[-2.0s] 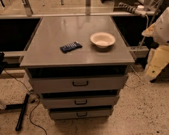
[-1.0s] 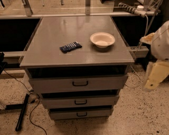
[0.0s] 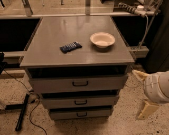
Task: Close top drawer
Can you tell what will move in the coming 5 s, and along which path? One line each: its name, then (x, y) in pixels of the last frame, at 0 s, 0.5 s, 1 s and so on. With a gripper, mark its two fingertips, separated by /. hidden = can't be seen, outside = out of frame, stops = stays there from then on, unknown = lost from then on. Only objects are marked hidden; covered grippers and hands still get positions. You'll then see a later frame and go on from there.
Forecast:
robot gripper with yellow fingers: (132, 71)/(139, 119) (131, 74)/(137, 121) (126, 82)/(131, 126) (126, 89)/(129, 130) (126, 96)/(126, 134) (125, 98)/(124, 134) (124, 101)/(123, 134) (119, 103)/(118, 134) (114, 104)/(114, 133) (111, 104)/(111, 132) (110, 104)/(110, 132)

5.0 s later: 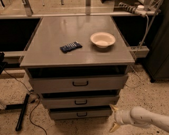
robot gripper with yellow fingers: (110, 104)/(110, 132) (108, 104)/(109, 131) (107, 105)/(107, 131) (105, 106)/(105, 131) (104, 106)/(104, 131) (103, 106)/(103, 130) (101, 106)/(101, 128) (101, 106)/(99, 125) (103, 106)/(100, 124) stops

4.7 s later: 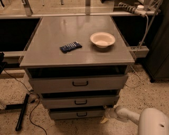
grey drawer with black handle: (81, 113) (81, 113) (81, 114) (81, 114) (81, 115) (81, 116) (81, 116) (81, 117) (82, 117) (81, 118) (82, 119)
robot gripper with yellow fingers: (104, 106)/(100, 123) (103, 106)/(100, 124) (102, 107)/(100, 122) (101, 109)/(99, 120) (100, 110)/(99, 118) (100, 112)/(99, 121) (100, 113)/(99, 121) (100, 113)/(100, 121) (101, 114)/(100, 123) (101, 117)/(101, 125) (101, 118)/(101, 126)

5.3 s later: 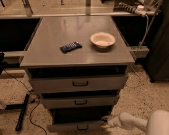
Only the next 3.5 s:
grey drawer with black handle: (82, 119) (82, 119) (82, 121) (82, 122) (82, 123) stops
robot gripper with yellow fingers: (101, 119)/(101, 126) (101, 118)/(101, 126) (102, 119)/(101, 130) (103, 123)/(103, 132) (104, 127)/(104, 134) (104, 129)/(104, 134) stops

